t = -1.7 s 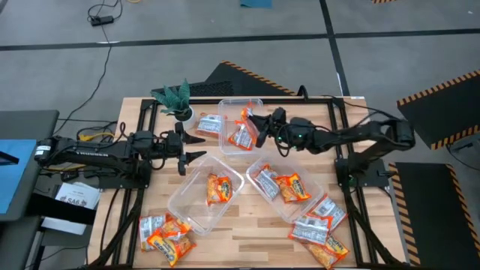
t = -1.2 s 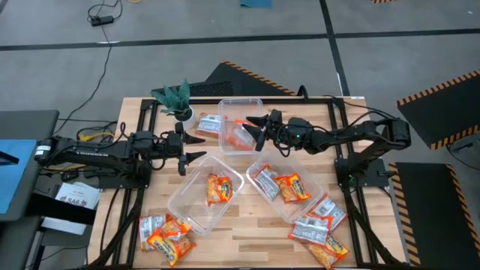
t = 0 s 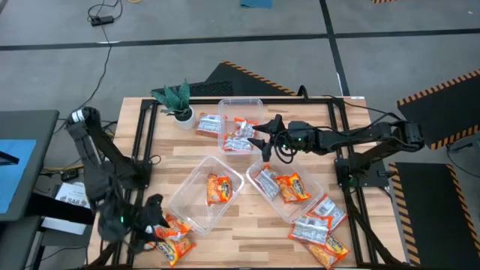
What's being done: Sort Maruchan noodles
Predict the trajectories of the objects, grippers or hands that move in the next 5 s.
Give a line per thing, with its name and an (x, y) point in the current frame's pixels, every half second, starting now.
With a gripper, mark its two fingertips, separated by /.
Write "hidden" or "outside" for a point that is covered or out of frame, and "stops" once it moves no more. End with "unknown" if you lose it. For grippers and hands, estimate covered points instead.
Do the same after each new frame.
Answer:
crumpled orange noodle packet: (173, 228) (172, 228) (172, 228) (169, 231) (178, 208) (189, 205) (197, 208) stops
robot's left gripper: (170, 228)/(166, 241) (172, 228)/(170, 240) (171, 228)/(170, 240) (167, 242)/(167, 243) (170, 216)/(170, 216) (193, 196)/(193, 196) (197, 191)/(196, 196) (173, 210)/(172, 221) (159, 218)/(160, 228) (169, 233)/(170, 242) (173, 235)/(173, 245)
robot's right gripper: (248, 139)/(253, 127) (249, 133)/(255, 122) (249, 133)/(255, 122) (249, 132)/(255, 121) (249, 132)/(255, 121) (249, 132)/(255, 121) (249, 132)/(255, 121) (249, 134)/(256, 123) (250, 132)/(256, 121) (251, 124)/(258, 114) (252, 123)/(259, 113)

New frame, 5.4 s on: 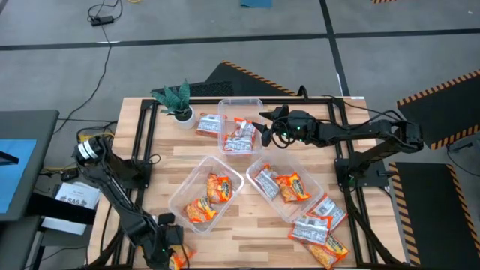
orange Maruchan noodle packet: (172, 250) (176, 247) (181, 243) (183, 242) (184, 241) (184, 241) (181, 243) (178, 247) (176, 247) (187, 228) (209, 193)
robot's left gripper: (174, 239)/(173, 249) (173, 237)/(173, 239) (176, 246)/(176, 246) (173, 241)/(173, 241) (171, 240)/(172, 243) (177, 239)/(177, 251) (177, 234)/(175, 246) (171, 238)/(171, 239) (165, 255)/(165, 255) (176, 224)/(176, 224) (203, 187)/(203, 187)

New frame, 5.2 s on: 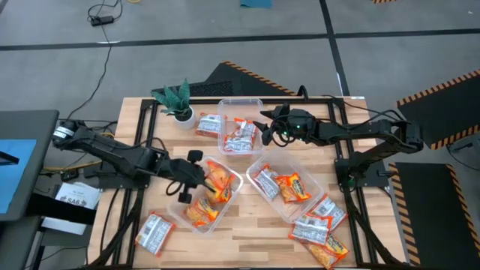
orange Maruchan noodle packet: (217, 179) (216, 186) (215, 193) (214, 200) stops
orange noodle packet, label side up: (311, 229) (311, 229) (311, 229) (311, 229) (311, 229) (311, 229) (311, 229) (310, 229) (310, 229) (298, 239) (289, 230)
robot's left gripper: (209, 181)/(209, 181) (211, 176)/(209, 184) (209, 164)/(208, 175) (199, 157)/(198, 167) stops
robot's right gripper: (253, 121)/(260, 112) (253, 122)/(261, 113) (252, 125)/(259, 115) (252, 128)/(258, 118) (282, 168)/(285, 157) (318, 230)/(326, 221) (322, 240)/(333, 231) (320, 233)/(330, 222) (320, 230)/(325, 222) (315, 244)/(315, 243) (285, 232)/(285, 232)

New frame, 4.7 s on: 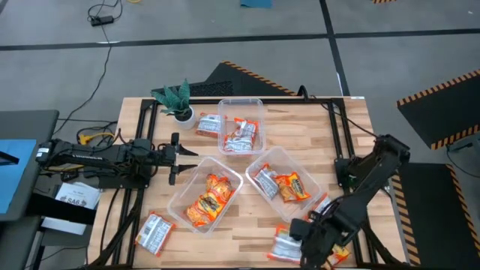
orange noodle packet, label side up: (290, 245) (288, 219) (285, 193) (280, 191) stops
orange noodle packet, label side up: (326, 214) (326, 214) (326, 214) (326, 214) (326, 214) (326, 214) (326, 214) (326, 214) (327, 216) (318, 210) (303, 198)
robot's right gripper: (304, 251)/(304, 250) (292, 202)/(292, 201) (298, 188)/(299, 185) (306, 196)/(311, 185) (325, 214)/(330, 204) (334, 212)/(341, 206) (333, 215)/(339, 208) (327, 220)/(333, 213) (330, 218)/(331, 217) (335, 220)/(335, 220) (330, 223)/(330, 223)

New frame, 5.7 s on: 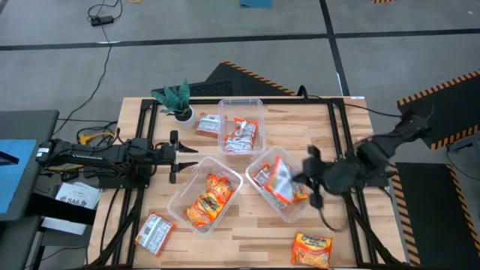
orange noodle packet, label side up: (281, 181) (260, 154) (239, 127) stops
robot's left gripper: (198, 152)/(198, 162) (198, 150)/(198, 160) (196, 149)/(196, 159) (196, 146)/(197, 156) (202, 128)/(206, 134) (210, 123)/(213, 130) (204, 118)/(207, 126) (212, 102)/(214, 109) (213, 108)/(213, 108) (198, 112)/(198, 112) (187, 113)/(187, 113)
robot's right gripper: (290, 180)/(290, 180) (240, 118)/(241, 118) (237, 115)/(242, 109) (263, 123)/(270, 112) (262, 125)/(269, 114) (261, 131)/(267, 119) stops

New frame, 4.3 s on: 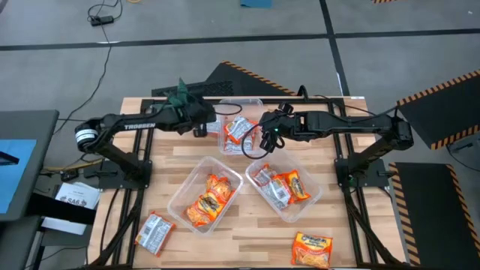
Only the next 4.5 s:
green plant in white pot: (179, 104) (175, 104) (170, 103) stops
robot's left gripper: (205, 109)/(205, 109) (191, 113)/(191, 113) (181, 112)/(181, 112) (174, 112)/(174, 112) (180, 115)/(180, 115) (193, 121)/(193, 121) (205, 140)/(205, 140) (208, 126)/(209, 132) stops

